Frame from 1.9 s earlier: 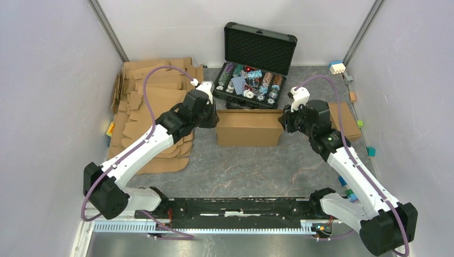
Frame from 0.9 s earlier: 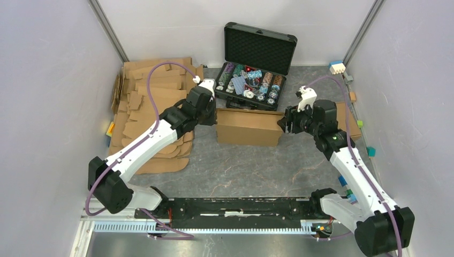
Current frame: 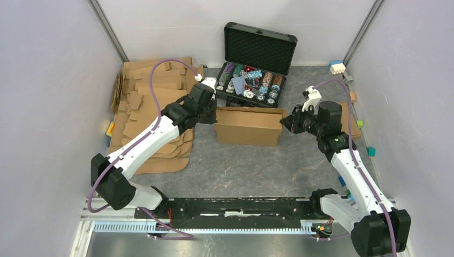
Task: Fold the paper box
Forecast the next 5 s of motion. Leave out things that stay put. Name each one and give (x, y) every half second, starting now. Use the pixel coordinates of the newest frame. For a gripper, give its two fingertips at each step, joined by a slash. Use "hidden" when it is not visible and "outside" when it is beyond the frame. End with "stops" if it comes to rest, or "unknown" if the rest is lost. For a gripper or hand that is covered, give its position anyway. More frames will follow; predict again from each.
robot's right gripper: (281, 120)/(282, 120) (281, 120)/(282, 120) (281, 119)/(282, 119) (283, 121)/(284, 121) (282, 121)/(282, 121) (280, 120)/(286, 120) (288, 121)/(288, 121) (286, 122)/(286, 122) (286, 122)/(286, 122) (282, 126)/(288, 125) (285, 122)/(292, 120)

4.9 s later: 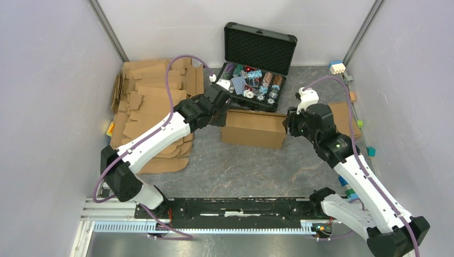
robot's left gripper: (218, 118)/(223, 119) (220, 117)/(220, 117) (219, 121)/(219, 121) (213, 123)/(221, 125) (219, 117)/(219, 117) (227, 108)/(227, 108) (228, 117)/(228, 117) (227, 112)/(227, 112) (226, 116)/(226, 116) (224, 116)/(224, 116) (224, 119)/(224, 119)
robot's right gripper: (284, 121)/(292, 120) (290, 121)/(290, 121) (290, 125)/(290, 125) (284, 129)/(294, 126) (290, 121)/(290, 121) (285, 114)/(285, 114) (284, 120)/(284, 120) (291, 112)/(291, 112) (289, 118)/(289, 118) (289, 119)/(289, 119) (287, 122)/(287, 122)

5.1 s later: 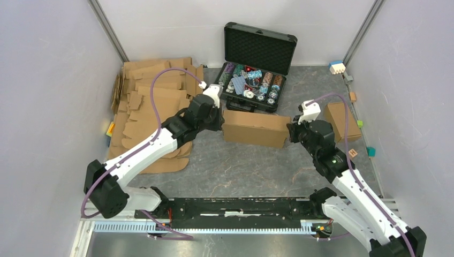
large brown cardboard box: (256, 128) (254, 142) stops
robot's left gripper: (224, 121)/(224, 121) (211, 157)/(211, 157) (209, 161)/(223, 161) (214, 155)/(227, 153) (224, 148)/(226, 147) (221, 148)/(221, 148) stops
robot's right gripper: (287, 124)/(287, 124) (284, 151)/(284, 151) (274, 157)/(291, 153) (277, 142)/(292, 143) (274, 145)/(288, 146) (280, 142)/(293, 144) (276, 144)/(285, 147) (275, 145)/(285, 149) (277, 145)/(287, 150) (274, 144)/(281, 150) (274, 146)/(283, 152)

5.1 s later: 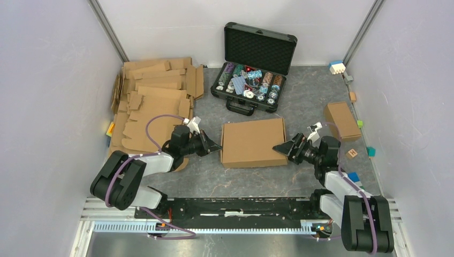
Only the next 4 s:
large brown cardboard box: (254, 143) (265, 122) (291, 98) (331, 86) (331, 74) (318, 82) stops
robot's left gripper: (221, 148)/(221, 148) (216, 151)/(221, 149) (210, 143)/(217, 143) (210, 146)/(217, 147) (211, 146)/(218, 147) (211, 146)/(218, 147) (210, 147)/(219, 147) (203, 141)/(215, 142) (176, 128)/(193, 125)
robot's right gripper: (273, 147)/(280, 153) (277, 140)/(281, 143) (309, 109)/(313, 116) (333, 94)/(336, 105) (333, 76)/(334, 90) (341, 83)/(345, 101) (316, 111)/(327, 125) (304, 127)/(324, 129) (305, 124)/(326, 124)

